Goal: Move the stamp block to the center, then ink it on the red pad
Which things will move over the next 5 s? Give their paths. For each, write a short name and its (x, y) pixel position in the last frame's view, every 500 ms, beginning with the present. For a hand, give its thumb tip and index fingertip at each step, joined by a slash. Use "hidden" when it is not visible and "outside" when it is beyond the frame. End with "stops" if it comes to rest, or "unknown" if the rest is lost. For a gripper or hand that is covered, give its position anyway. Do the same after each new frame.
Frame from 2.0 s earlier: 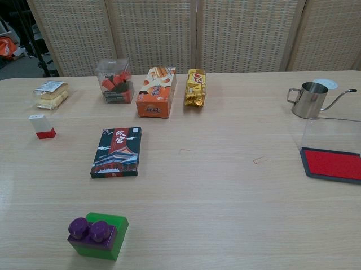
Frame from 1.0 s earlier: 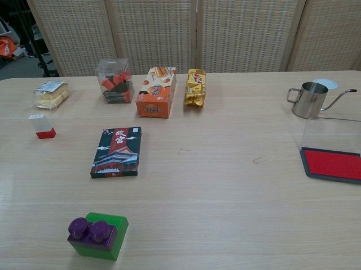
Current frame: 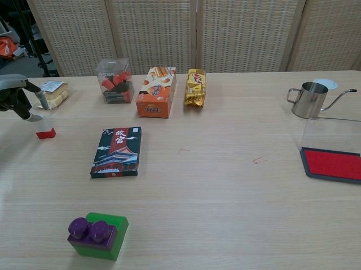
white and red stamp block: (43, 127) (43, 127) (41, 127) (71, 118) (153, 115) (200, 118) (198, 121) (195, 127) (192, 132) (192, 136) (192, 136)
left robot hand: (41, 118)/(46, 108) (42, 123)/(46, 116) (38, 123)/(39, 116) (67, 113)/(70, 106) (148, 110)/(153, 101) (197, 113)/(200, 104) (195, 118)/(197, 109) (192, 125)/(195, 115) (190, 131)/(193, 120) (192, 133)/(194, 122) (187, 124)/(191, 103)

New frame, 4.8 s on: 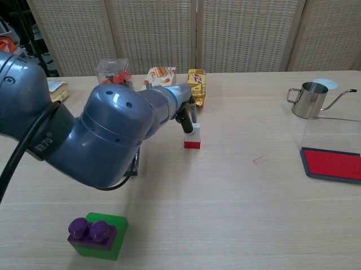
left robot hand: (192, 133)/(195, 122) (173, 108)/(179, 72) (53, 53)/(59, 0) outside outside outside outside outside outside outside outside
right robot hand: outside outside outside outside outside (214, 119)/(201, 83) (196, 125)/(194, 107) (193, 128)/(192, 117) (196, 133)/(195, 123) stops

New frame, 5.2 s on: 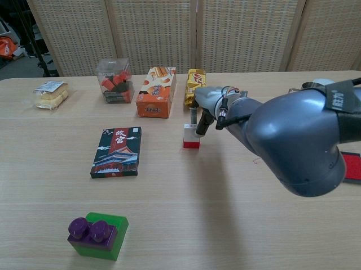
white and red stamp block: (192, 136) (195, 115) (272, 115) (336, 138) (345, 156) (345, 159) (346, 161) (343, 155) (323, 141) (288, 154) (279, 161)
right robot hand: (194, 133)/(194, 125) (199, 109)/(197, 102) (279, 109)/(276, 101) (345, 132)/(342, 124) (356, 151)/(352, 142) (355, 155)/(351, 146) (353, 159)/(350, 148) (350, 154)/(346, 142) (331, 138)/(328, 126) (295, 151)/(291, 139) (286, 159)/(282, 147)

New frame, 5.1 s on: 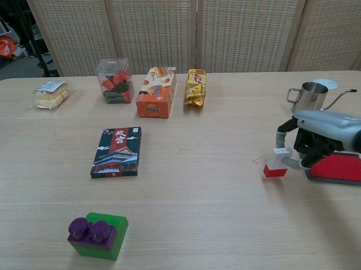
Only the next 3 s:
white and red stamp block: (278, 163) (282, 167) (283, 169) (281, 165) stops
right robot hand: (284, 161)/(280, 149) (288, 164)/(284, 152) (292, 170)/(288, 159) (293, 169)/(281, 152) (303, 154)/(288, 130) (345, 116)/(324, 69) outside

